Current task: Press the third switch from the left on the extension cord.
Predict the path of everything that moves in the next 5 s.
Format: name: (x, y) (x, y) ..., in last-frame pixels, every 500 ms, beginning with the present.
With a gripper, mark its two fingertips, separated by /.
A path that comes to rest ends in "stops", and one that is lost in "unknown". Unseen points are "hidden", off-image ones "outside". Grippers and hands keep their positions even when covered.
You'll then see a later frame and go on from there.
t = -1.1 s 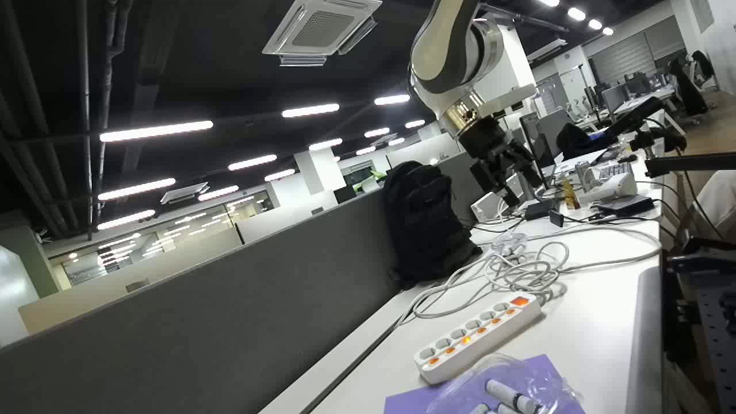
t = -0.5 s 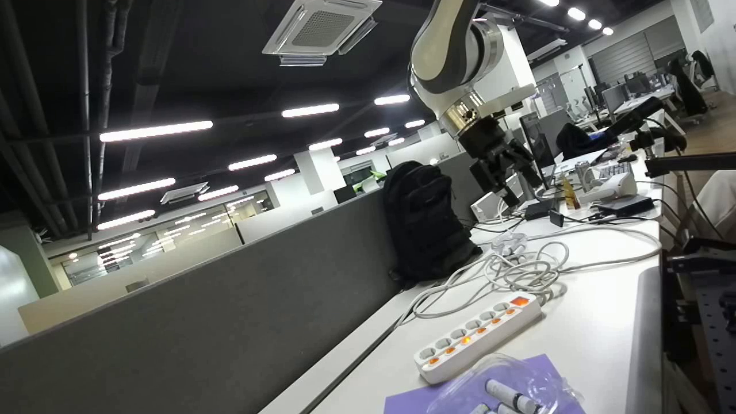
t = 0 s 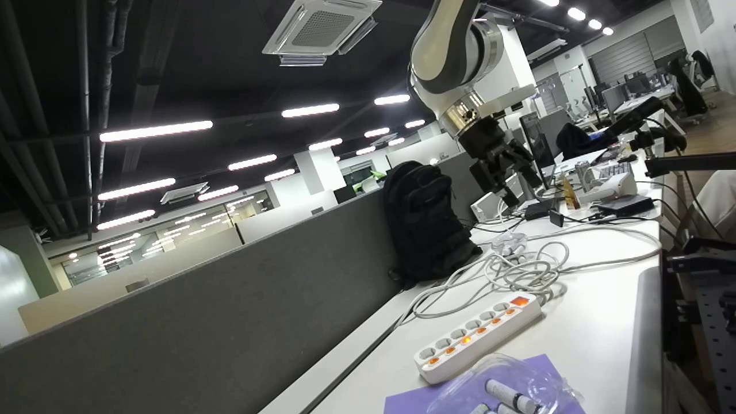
gripper: (536, 186)/(515, 204) (512, 212)/(490, 232) (483, 252)/(464, 267) (474, 288)/(466, 293) (465, 302)/(465, 302) (466, 302)/(466, 302) (471, 306)/(471, 306) (477, 316)/(476, 317) (472, 322)/(471, 323) (469, 331)/(469, 331) (469, 336)/(469, 336)

